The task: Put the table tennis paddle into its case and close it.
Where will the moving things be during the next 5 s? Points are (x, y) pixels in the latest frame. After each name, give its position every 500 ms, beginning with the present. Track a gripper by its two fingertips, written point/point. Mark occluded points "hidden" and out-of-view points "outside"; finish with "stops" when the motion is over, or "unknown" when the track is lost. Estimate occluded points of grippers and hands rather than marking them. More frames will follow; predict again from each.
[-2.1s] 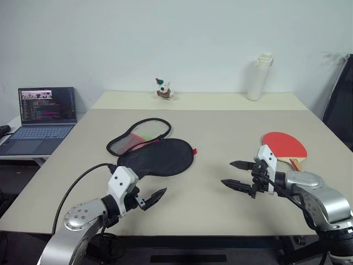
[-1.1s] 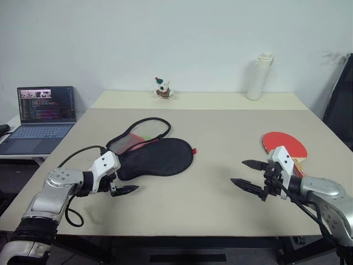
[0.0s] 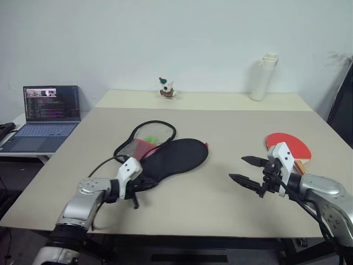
red and black paddle case: (160, 152) (175, 153) (183, 155) (185, 155) (181, 154) (185, 155) (197, 159) (204, 155) (203, 157) stops
red table tennis paddle: (291, 153) (288, 152) (286, 151) (288, 152) (287, 151) (287, 151) (285, 150) (282, 149) (282, 148) (280, 148) (279, 146)
green ring zipper pull: (151, 141) (159, 143) (164, 144) (166, 143) (164, 144) (165, 144) (172, 145) (178, 145) stops
left gripper: (158, 183)/(154, 179) (189, 183)/(181, 174) (201, 184)/(187, 169) (162, 178)/(149, 162) (159, 177)/(147, 161) (166, 176)/(154, 158) (180, 176)/(171, 156) (186, 177)/(178, 157) (189, 176)/(181, 155) (193, 175)/(186, 154) (193, 173)/(186, 152)
right gripper: (228, 174)/(241, 158) (234, 175)/(247, 159) (231, 175)/(245, 161) (203, 173)/(217, 165) (185, 180)/(196, 169) (203, 167)/(205, 165) (227, 169)/(228, 167) (235, 163)/(237, 160) (244, 160)/(251, 155) (264, 155)/(278, 149) (277, 159)/(287, 154)

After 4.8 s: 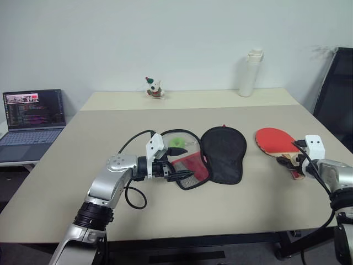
red and black paddle case: (201, 157) (201, 157) (200, 157) (201, 157) (202, 157) (202, 157) (203, 157) (203, 157) (207, 153) (224, 149) (224, 150)
red table tennis paddle: (279, 147) (278, 144) (269, 134) (250, 139) (231, 144) (227, 147) (228, 148) (228, 148) (230, 149) (227, 148) (226, 148)
left gripper: (195, 173)/(188, 151) (191, 173)/(183, 152) (188, 174)/(178, 154) (186, 175)/(176, 155) (185, 176)/(175, 156) (181, 177)/(171, 158) (165, 170)/(156, 157) (156, 163)/(153, 161) (176, 146)/(173, 144) (231, 121)/(228, 119) (210, 133)/(207, 131)
right gripper: (276, 159)/(288, 154) (277, 158)/(285, 154) (268, 151)/(275, 147) (248, 156)/(255, 153) (229, 162)/(236, 158) (216, 151)/(231, 145) (223, 154)/(241, 144) (221, 163)/(234, 146) (234, 162)/(249, 146) (255, 153)/(272, 140) (246, 156)/(263, 146)

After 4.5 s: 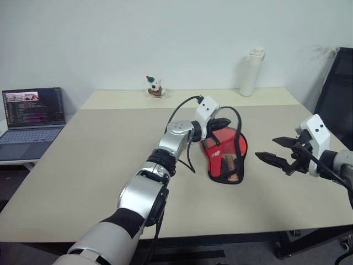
red and black paddle case: (224, 149) (224, 150) (224, 151) (221, 152) (217, 151) (203, 163) (200, 183) (201, 187) (203, 187) stops
red table tennis paddle: (227, 148) (226, 148) (226, 148) (223, 148) (218, 148) (204, 158) (201, 175) (201, 178) stops
green ring zipper pull: hidden hidden hidden (178, 144) (175, 145) (170, 146) (168, 154) (169, 156) (170, 155) stops
left gripper: (231, 121)/(228, 119) (210, 133)/(207, 131) (189, 144)/(186, 142) (175, 153)/(172, 151) (169, 164)/(166, 162) (163, 184)/(160, 182) (162, 200)/(159, 197) (162, 204)/(159, 201) (165, 183)/(159, 177) (169, 157)/(158, 147) (178, 158)/(166, 151)
right gripper: (255, 153)/(272, 140) (246, 156)/(263, 146) (237, 159)/(254, 152) (230, 161)/(243, 156) (225, 163)/(230, 160) (208, 175)/(210, 172) (210, 194)/(212, 191) (213, 199)/(214, 196) (215, 194)/(222, 188) (218, 188)/(231, 178) (213, 183)/(227, 172)

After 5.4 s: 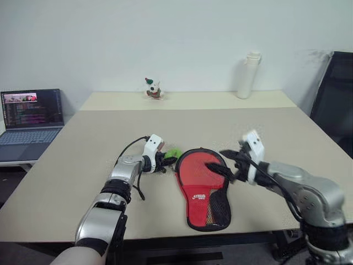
green ring zipper pull: (173, 155) (174, 157) (172, 145) (196, 135) hidden hidden hidden hidden (222, 151) (222, 150) (225, 149)
left gripper: (178, 159)/(172, 155) (176, 160)/(173, 157) (173, 148)/(171, 146) (195, 137)/(192, 134) (216, 145)/(213, 140) (236, 157)/(232, 150) (235, 165)/(229, 146) (225, 171)/(219, 153) (215, 178)/(209, 159) (214, 180)/(207, 161) (215, 181)/(208, 162)
right gripper: (205, 164)/(219, 152) (189, 177)/(203, 165) (187, 181)/(201, 169) (180, 196)/(196, 182) (179, 200)/(195, 186) (179, 202)/(195, 187) (186, 191)/(202, 177) (200, 173)/(215, 160) (214, 154)/(228, 144) (217, 151)/(226, 143) (225, 150)/(229, 147)

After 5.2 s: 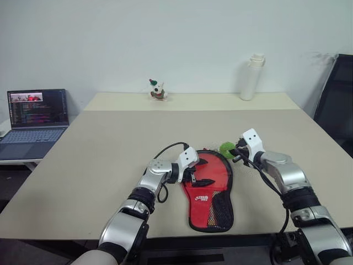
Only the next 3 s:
red and black paddle case: (207, 189) (212, 190) (212, 190) (214, 191) (213, 191) stops
red table tennis paddle: (207, 180) (212, 181) (212, 182) (214, 182) (212, 182) stops
green ring zipper pull: (228, 150) (250, 174) (253, 218) (247, 252) (241, 256) (235, 252) (237, 249)
left gripper: (216, 181)/(208, 162) (220, 182)/(212, 163) (222, 182)/(213, 164) (225, 183)/(216, 164) (217, 181)/(208, 163) (203, 179)/(193, 161) (193, 179)/(182, 161)
right gripper: (229, 151)/(232, 148) (251, 178)/(254, 176) (253, 227)/(256, 222) (249, 259)/(252, 256) (244, 235)/(250, 231) (238, 185)/(243, 177) (236, 159)/(240, 150)

